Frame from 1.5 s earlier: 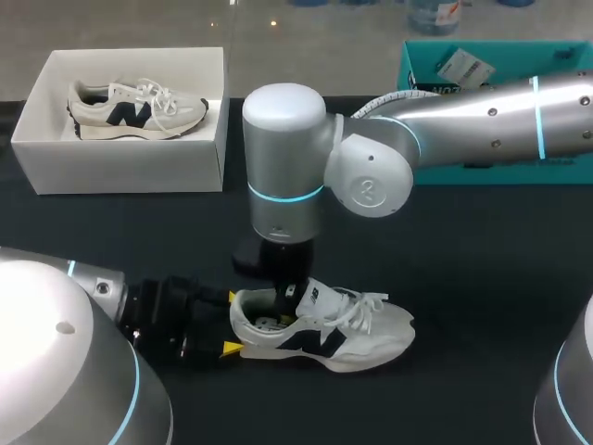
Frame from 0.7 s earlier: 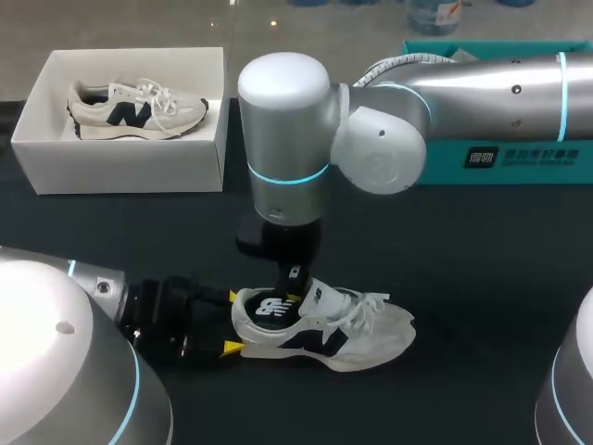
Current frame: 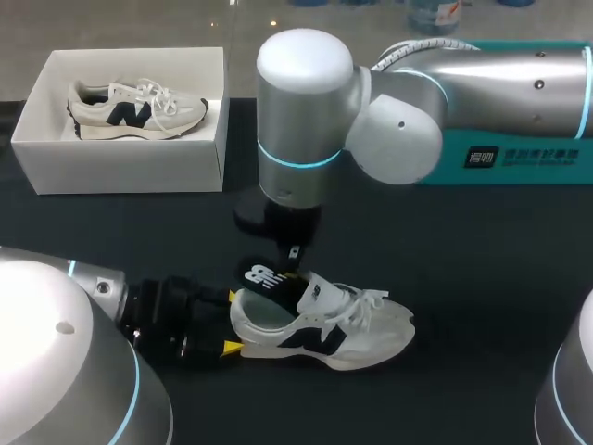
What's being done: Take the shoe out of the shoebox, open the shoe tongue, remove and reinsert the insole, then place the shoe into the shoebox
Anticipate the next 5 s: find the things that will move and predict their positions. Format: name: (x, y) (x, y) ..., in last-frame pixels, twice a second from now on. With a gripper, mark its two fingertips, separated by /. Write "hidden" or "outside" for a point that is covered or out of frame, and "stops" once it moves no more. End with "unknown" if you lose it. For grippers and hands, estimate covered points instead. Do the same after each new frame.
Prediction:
black and blue insole: (314, 309) (309, 308) (305, 307) (304, 306) (299, 302) (296, 279) (303, 233) (308, 207) (300, 188) (301, 147) (316, 125)
robot's right gripper: (290, 276)/(290, 276) (275, 280)/(277, 274) (289, 293)/(295, 278) (288, 296)/(293, 282) (281, 287)/(281, 286) (280, 255)/(280, 255) (293, 189)/(293, 189) (305, 184)/(305, 184) (297, 169)/(298, 169) (298, 120)/(298, 120) (311, 103)/(312, 103)

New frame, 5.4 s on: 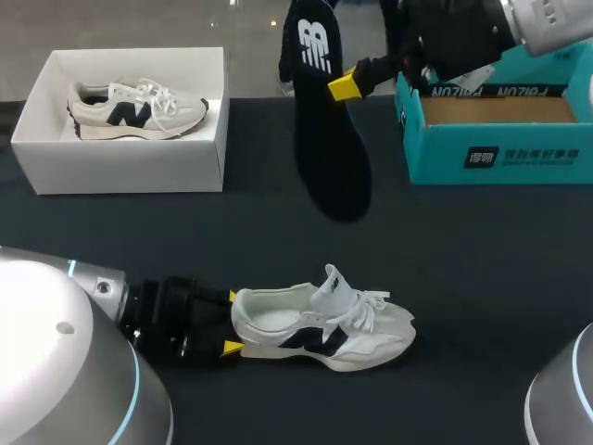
black and blue insole: (329, 111) (345, 105) (349, 104) (347, 102) (347, 102) (347, 102) (348, 102) (348, 102) (350, 102) stops
robot's left gripper: (246, 311)/(243, 346) (246, 311)/(243, 346) (246, 311)/(243, 346) (245, 310)/(243, 345) (239, 298)/(234, 346) (224, 285)/(211, 334) (216, 281)/(198, 332) (217, 280)/(201, 331) (231, 275)/(216, 325) (235, 270)/(221, 319) (235, 269)/(221, 318)
robot's right gripper: (333, 91)/(334, 91) (353, 78)/(353, 77) (352, 80)/(352, 80) (351, 79)/(351, 79) (351, 79)/(351, 79) (351, 79)/(351, 79) (352, 79)/(352, 79) (352, 79)/(352, 79) (352, 79)/(352, 79) (351, 78)/(352, 78) (357, 78)/(357, 78)

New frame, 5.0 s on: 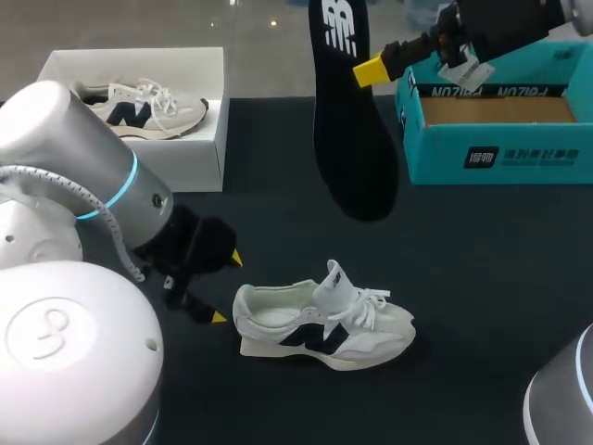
white sneaker: (323, 324) (323, 324) (323, 323) (323, 323) (321, 323) (317, 324) (309, 327) (305, 335) (318, 349) (324, 356) (327, 360)
black and blue insole: (353, 101) (353, 101) (353, 101) (353, 101) (353, 101) (353, 101) (356, 98) (377, 84) (408, 70) stops
robot's left gripper: (235, 269)/(221, 318) (279, 262)/(266, 313) (293, 255)/(284, 299) (299, 279)/(293, 304) (292, 306)/(291, 308) (299, 295)/(298, 297) (306, 291)/(304, 292) (313, 294)/(311, 295) (334, 310)/(332, 311) (339, 325)/(336, 325) (344, 331)/(341, 331)
robot's right gripper: (357, 78)/(357, 78) (357, 77)/(357, 77) (357, 77)/(358, 77) (357, 77)/(358, 77) (357, 77)/(358, 77) (357, 77)/(358, 77) (357, 77)/(358, 77) (383, 55)/(383, 55) (416, 43)/(416, 43) stops

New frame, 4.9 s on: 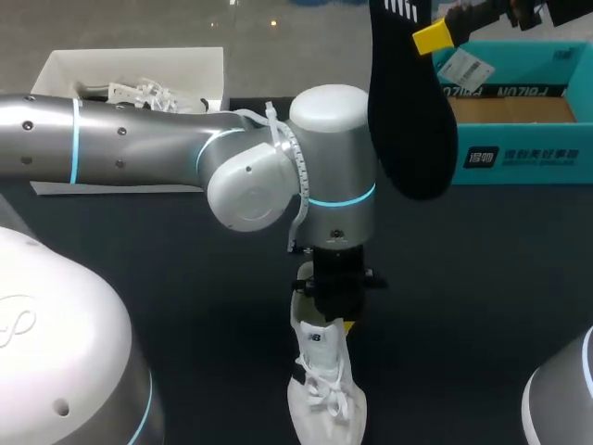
robot's left gripper: (343, 331)/(340, 331) (351, 329)/(340, 329) (370, 292)/(323, 307) (336, 247)/(294, 281) (311, 237)/(283, 285) (306, 226)/(290, 279) (309, 225)/(306, 273) (337, 206)/(333, 253) stops

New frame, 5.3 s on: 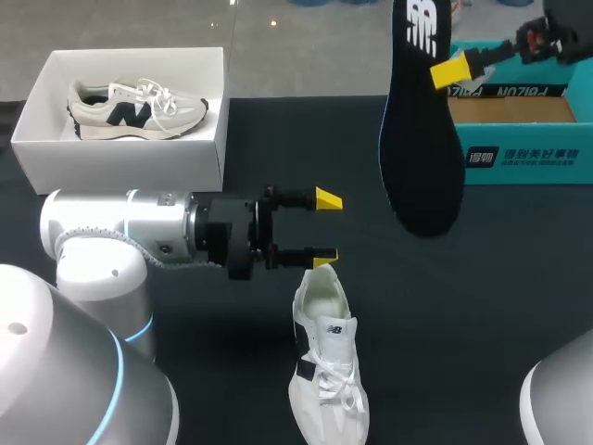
black and blue insole: (422, 111) (393, 175) (381, 216) (381, 238) (378, 250) (366, 244) (354, 237) (349, 234) (345, 231) (342, 241) (337, 246)
robot's left gripper: (341, 207)/(338, 252) (340, 207)/(337, 252) (341, 207)/(338, 252) (341, 206)/(338, 252) (341, 207)/(338, 252) (341, 207)/(337, 252) (341, 207)/(337, 252) (342, 222)/(341, 244) (343, 233)/(343, 236) (340, 232)/(340, 235) (335, 237)/(335, 240)
robot's right gripper: (433, 79)/(433, 79) (406, 143)/(406, 143) (398, 185)/(398, 185) (396, 208)/(396, 208) (399, 221)/(399, 221) (377, 209)/(377, 209) (362, 209)/(362, 209) (354, 207)/(353, 207) (353, 207)/(352, 207) (362, 200)/(360, 213) (401, 177)/(406, 180)

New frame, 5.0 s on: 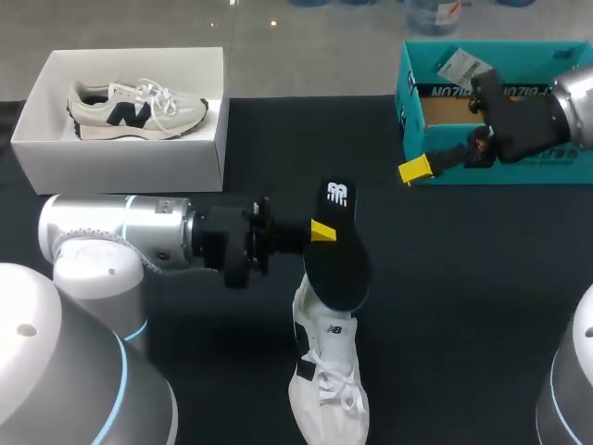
black and blue insole: (337, 246) (336, 246) (334, 246) (333, 246) (333, 246) (340, 251) (334, 250) (322, 247) (318, 244) stops
robot's left gripper: (335, 237)/(335, 240) (334, 236)/(333, 239) (333, 238)/(333, 241) (332, 237)/(332, 240) (332, 236)/(332, 239) (335, 241)/(335, 244) (335, 237)/(334, 241) (321, 240)/(320, 244) (321, 240)/(320, 244) (310, 244)/(309, 248) (318, 247)/(316, 250)
robot's right gripper: (401, 177)/(406, 180) (397, 169)/(412, 153) (389, 171)/(405, 149) (375, 173)/(394, 143) (374, 170)/(396, 137) stops

